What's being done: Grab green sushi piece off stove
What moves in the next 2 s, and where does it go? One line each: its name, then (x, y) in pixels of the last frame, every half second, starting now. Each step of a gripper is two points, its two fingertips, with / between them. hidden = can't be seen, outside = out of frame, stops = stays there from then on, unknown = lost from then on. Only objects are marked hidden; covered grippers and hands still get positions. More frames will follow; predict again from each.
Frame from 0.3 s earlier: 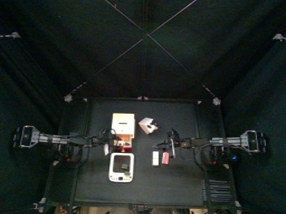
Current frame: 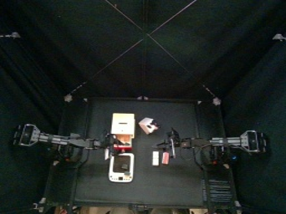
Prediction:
left gripper: (126, 146)/(126, 147) (127, 156)/(126, 160) (128, 164)/(125, 170) (128, 167)/(125, 174) (128, 168)/(125, 174)

